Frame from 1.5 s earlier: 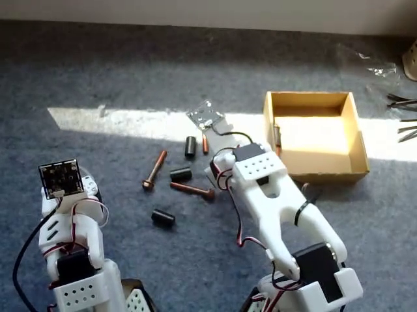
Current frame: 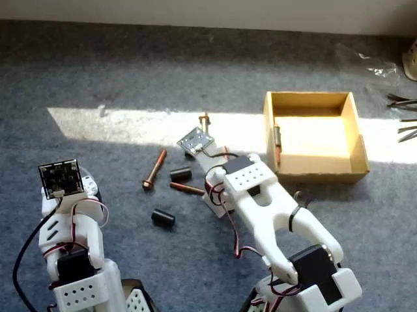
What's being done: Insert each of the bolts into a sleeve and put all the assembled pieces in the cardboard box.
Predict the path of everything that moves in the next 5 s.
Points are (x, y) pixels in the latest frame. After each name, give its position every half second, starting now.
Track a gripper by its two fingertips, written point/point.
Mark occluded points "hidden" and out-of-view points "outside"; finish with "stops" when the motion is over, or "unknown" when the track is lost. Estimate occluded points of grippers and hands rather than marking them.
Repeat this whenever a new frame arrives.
left gripper: (68, 172)/(72, 172) (68, 172)/(72, 172) (68, 172)/(72, 172) (68, 172)/(72, 172) (68, 172)/(72, 172) (68, 172)/(72, 172) (68, 172)/(72, 172) (68, 172)/(72, 172) (72, 172)/(76, 172) (92, 174)/(96, 175) (112, 176)/(116, 178)
right gripper: (208, 180)/(226, 168) (209, 181)/(226, 170) (209, 182)/(227, 171) (210, 183)/(227, 172) (209, 181)/(225, 171) (210, 182)/(225, 171) (211, 183)/(225, 173) (212, 182)/(224, 173) (213, 181)/(224, 174) (219, 181)/(230, 174) (224, 180)/(236, 174)

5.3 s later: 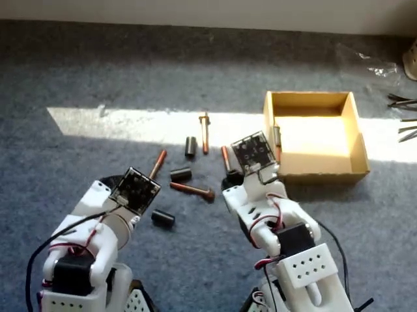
black sleeve: (233, 177) (244, 169) (256, 164) (257, 164) (261, 165) (264, 166) (268, 168) (273, 173) (285, 174) stops
left gripper: (124, 177)/(128, 179) (153, 169)/(156, 173) (174, 173)/(174, 179) (182, 167)/(182, 185) (187, 170)/(185, 190) (192, 174)/(188, 194) (194, 176)/(191, 196) (198, 179)/(194, 199) (199, 180)/(195, 200) (195, 177)/(191, 197) (195, 180)/(191, 197)
right gripper: (227, 179)/(239, 174) (238, 170)/(251, 167) (249, 165)/(263, 163) (250, 165)/(264, 163) (254, 166)/(268, 164) (258, 166)/(272, 164) (261, 168)/(275, 167) (267, 174)/(280, 172) (278, 174)/(292, 174) stops

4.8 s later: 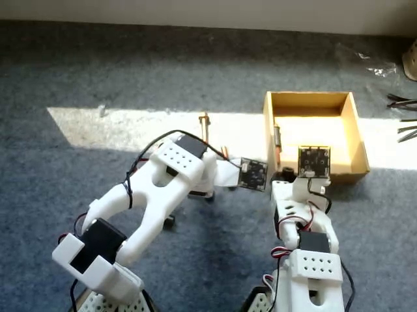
black sleeve: (288, 174) (288, 174) (288, 174) (288, 174) (288, 174) (272, 171) (255, 169) (237, 164) (215, 156) (211, 160) (208, 162)
copper bolt: (193, 190) hidden hidden hidden hidden hidden hidden hidden (166, 103) (166, 109) (173, 114)
left gripper: (195, 178)/(190, 197) (196, 182)/(192, 196) (196, 186)/(194, 195) (199, 172)/(199, 179) (203, 147)/(207, 152) (191, 136)/(195, 141) (178, 126)/(184, 129) (167, 113)/(174, 117) (160, 101)/(173, 104) (159, 108)/(173, 111) (166, 113)/(180, 116)
right gripper: (281, 174)/(295, 174) (281, 174)/(295, 174) (281, 174)/(295, 174) (281, 174)/(295, 174) (281, 174)/(295, 174) (265, 171)/(278, 169) (248, 168)/(262, 165) (229, 163)/(243, 158) (206, 155)/(220, 148) (201, 158)/(217, 151) (198, 160)/(214, 153)

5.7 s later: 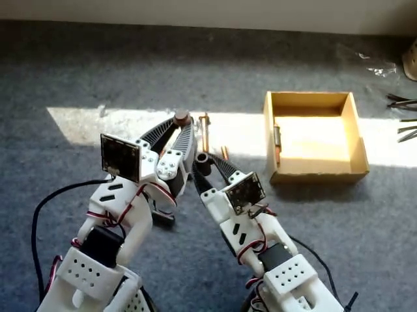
black sleeve: (204, 164) (200, 166) (196, 168) (195, 169) (195, 170) (195, 171) (195, 173) (198, 174) (198, 174) (210, 168) (256, 147)
copper bolt: (183, 122) (182, 126) (180, 129) (182, 134) (182, 136) (183, 140) (184, 145) (197, 168) (197, 168) (208, 162) (255, 143)
left gripper: (176, 120)/(190, 123) (174, 124)/(189, 127) (173, 127)/(187, 131) (175, 132)/(190, 135) (175, 134)/(190, 137) (176, 138)/(190, 141) (178, 143)/(192, 146) (180, 139)/(202, 143) (180, 138)/(203, 144) (156, 133)/(160, 134) (155, 147)/(159, 148)
right gripper: (194, 162)/(210, 155) (191, 165)/(206, 157) (187, 167)/(202, 159) (186, 169)/(201, 160) (186, 169)/(201, 161) (187, 171)/(202, 163) (188, 172)/(203, 164) (190, 173)/(205, 166) (190, 172)/(205, 165) (201, 166)/(216, 159) (248, 148)/(263, 145)

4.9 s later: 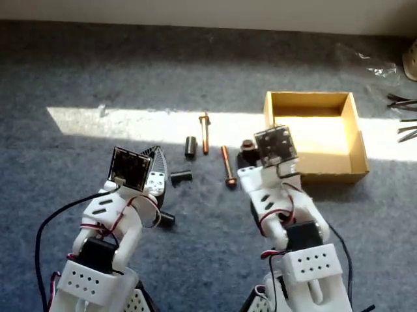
black sleeve: (249, 154) (284, 121) (293, 126) (292, 135) (293, 135) (288, 132) (286, 131) hidden hidden (286, 131) (286, 131)
copper bolt: (248, 150) (284, 117) (293, 129) (292, 140) (294, 141) (288, 139) (287, 139) hidden hidden (287, 139) (287, 139)
left gripper: (155, 146)/(159, 147) (157, 151)/(161, 152) (157, 152)/(161, 153) (157, 152)/(161, 153) (157, 152)/(161, 153) (157, 152)/(161, 153) (157, 152)/(161, 153) (152, 151)/(156, 152) (152, 151)/(155, 152) (147, 149)/(151, 151) (133, 147)/(137, 148)
right gripper: (240, 155)/(256, 151) (277, 122)/(291, 120) (287, 126)/(299, 125) (286, 134)/(298, 133) (286, 134)/(303, 133) (292, 119)/(313, 118) (292, 99)/(315, 95) (268, 109)/(291, 101) (264, 133)/(281, 127) (251, 152)/(261, 148) (236, 170)/(242, 167)

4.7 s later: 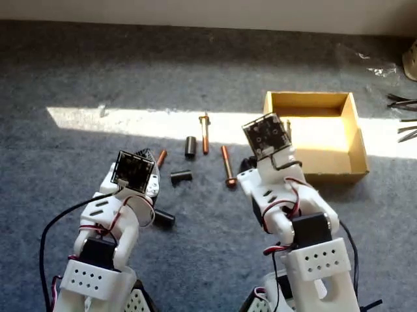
left gripper: (145, 149)/(149, 150) (120, 148)/(124, 148) (83, 151)/(87, 151) (75, 153)/(79, 152) (69, 154)/(73, 153) (63, 155)/(66, 154) (61, 155)/(65, 154) (60, 155)/(64, 154) (59, 155)/(63, 153) (55, 153)/(59, 152) (49, 151)/(53, 150)
right gripper: (246, 160)/(253, 157) (227, 176)/(232, 174) (200, 192)/(205, 188) (176, 202)/(181, 195) (168, 205)/(174, 195) (159, 209)/(166, 194) (155, 208)/(165, 191) (146, 210)/(157, 193) (148, 219)/(159, 202) (154, 224)/(164, 207) (157, 226)/(167, 209)

